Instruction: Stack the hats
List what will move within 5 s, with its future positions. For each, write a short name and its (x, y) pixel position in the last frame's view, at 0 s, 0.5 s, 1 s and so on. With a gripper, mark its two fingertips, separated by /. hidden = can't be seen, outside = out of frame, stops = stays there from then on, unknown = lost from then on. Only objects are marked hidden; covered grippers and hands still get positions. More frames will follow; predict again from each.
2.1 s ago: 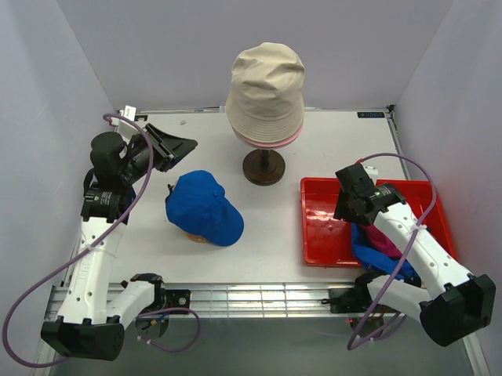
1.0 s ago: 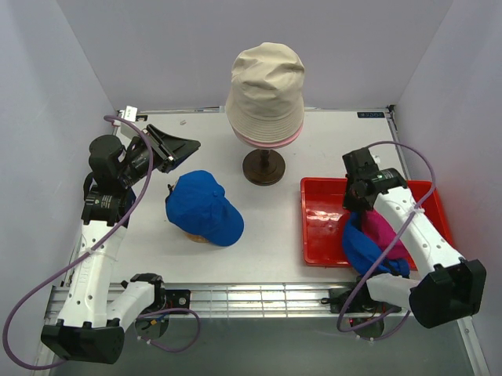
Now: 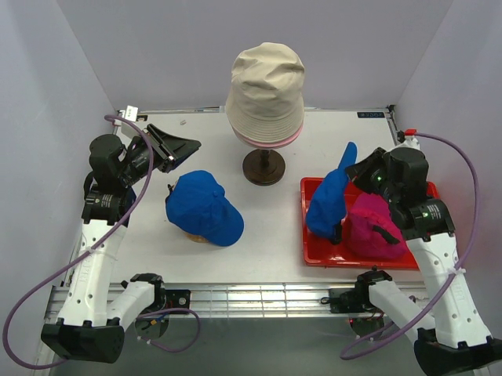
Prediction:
blue baseball cap: (329, 197) (338, 193) (339, 195) (332, 212) (333, 208) (333, 208) (333, 208) (333, 208) (331, 208) (328, 206) (322, 197)
robot's left gripper: (197, 145)/(199, 142) (198, 147)/(200, 143) (200, 152)/(202, 148) stops
robot's right gripper: (348, 168)/(348, 168) (363, 171)/(363, 171) (352, 189)/(352, 189) (343, 193)/(353, 201) (346, 162)/(363, 175) (335, 161)/(349, 176) (327, 162)/(339, 178) (319, 162)/(330, 177) (324, 169)/(328, 174) (330, 168)/(331, 168) (343, 169)/(343, 169)

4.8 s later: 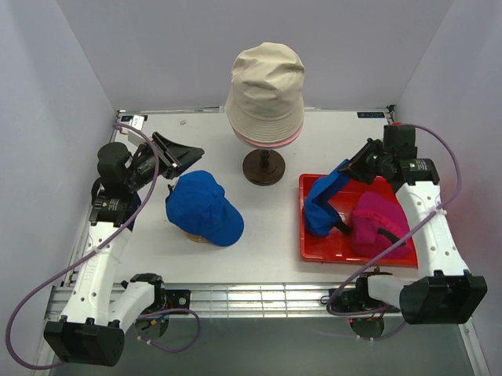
blue baseball cap: (325, 201) (317, 189) (304, 183) (291, 163) (239, 163) (194, 169) (174, 144) (167, 140) (170, 147) (163, 149) (176, 165)
robot's left gripper: (200, 154)/(202, 150) (198, 153)/(200, 149) (186, 128)/(188, 124) (169, 92)/(171, 87) (169, 87)/(172, 81) (159, 70)/(162, 64) (138, 74)/(145, 65) (135, 82)/(142, 73) (139, 84)/(146, 75) (121, 82)/(131, 73) (101, 91)/(113, 82)
robot's right gripper: (339, 169)/(339, 169) (348, 167)/(348, 167) (341, 165)/(341, 165) (337, 138)/(337, 138) (272, 142)/(272, 142) (229, 143)/(229, 143) (205, 126)/(205, 126) (198, 127)/(198, 127) (202, 142)/(202, 142) (187, 131)/(187, 131) (200, 151)/(200, 151)

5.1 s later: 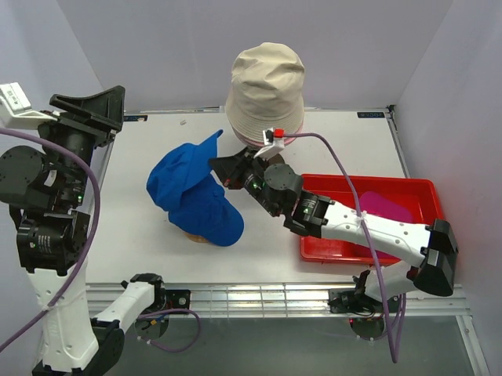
blue baseball cap: (182, 171) (196, 188) (204, 195) (206, 199) (207, 201) (206, 203) (206, 203) (206, 203) (203, 202) (200, 203) (201, 206)
robot's left gripper: (108, 94)/(120, 84) (141, 111)/(152, 102) (174, 142)/(180, 136) (187, 161)/(190, 157) (190, 163)/(193, 161) stops
robot's right gripper: (210, 160)/(210, 160) (234, 185)/(234, 185) (245, 195)/(245, 195) (246, 204)/(246, 204) (244, 216)/(245, 217) (246, 230)/(252, 233) (246, 228)/(257, 232) (249, 213)/(260, 219) (240, 210)/(244, 214) (240, 212)/(240, 212) (242, 220)/(242, 220)

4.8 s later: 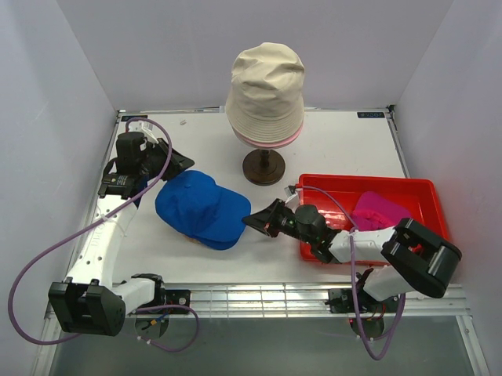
magenta baseball cap: (381, 225) (381, 225) (381, 225) (381, 225) (381, 225) (381, 225) (381, 225) (381, 226) (377, 225) (362, 218) (337, 212)
robot's left gripper: (191, 163)/(193, 161) (192, 163)/(193, 162) (192, 163)/(193, 162) (191, 164)/(193, 163) (188, 168)/(194, 162) (182, 160)/(193, 151) (183, 144)/(194, 135) (188, 143)/(198, 136) (190, 143)/(199, 136) (189, 144)/(198, 138) (188, 147)/(198, 141)
robot's right gripper: (243, 219)/(243, 219) (241, 224)/(241, 224) (239, 226)/(239, 226) (237, 228)/(237, 228) (247, 240)/(253, 243) (252, 220)/(261, 222) (323, 199)/(346, 206) (347, 232)/(373, 240) (352, 231)/(377, 240) (356, 200)/(356, 200) (339, 190)/(339, 190)

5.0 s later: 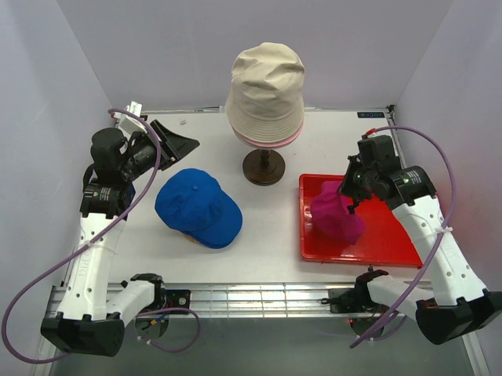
magenta baseball cap: (337, 212) (322, 204) (309, 203) (303, 206) (302, 207) (302, 207) (301, 207) (297, 206) (295, 205) stops
robot's left gripper: (188, 147)/(198, 141) (188, 147)/(198, 142) (188, 147)/(197, 142) (188, 149)/(197, 143) (188, 149)/(198, 144) (189, 150)/(198, 144) (189, 150)/(199, 145) (190, 151)/(200, 145) (209, 156)/(220, 158) (256, 182)/(268, 190) (262, 182)/(275, 194)
robot's right gripper: (339, 190)/(339, 190) (318, 177)/(318, 177) (301, 167)/(302, 168) (294, 171)/(310, 175) (295, 220)/(312, 219) (295, 229)/(315, 225) (295, 227)/(304, 224) (295, 220)/(295, 220) (290, 199)/(290, 199) (295, 187)/(295, 187) (296, 184)/(296, 184)

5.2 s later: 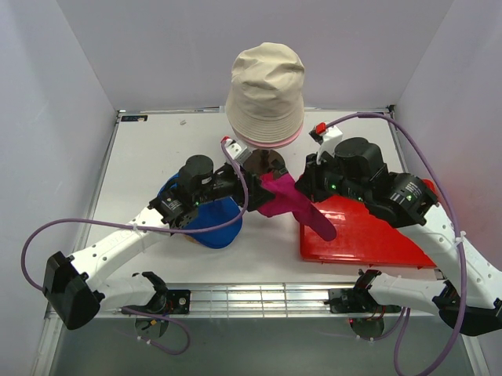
magenta baseball cap: (295, 204) (292, 201) (271, 196) (245, 181) (238, 155) (258, 142) (265, 136) (265, 136) (253, 145) (238, 157) (219, 168)
robot's left gripper: (262, 182)/(275, 195) (272, 194)/(272, 195) (270, 186)/(270, 186) (258, 163)/(258, 163) (248, 120)/(248, 120) (269, 104)/(269, 104) (273, 98)/(273, 98) (272, 97)/(272, 97) (254, 105)/(254, 105) (237, 113)/(237, 113) (186, 132)/(189, 131)
robot's right gripper: (295, 185)/(295, 185) (292, 180)/(292, 180) (282, 174)/(293, 169) (279, 175)/(298, 168) (285, 172)/(283, 175) (289, 168)/(276, 170) (287, 166)/(273, 170) (278, 164)/(264, 169) (273, 165)/(265, 168) (269, 173)/(268, 173) (237, 179)/(237, 179)

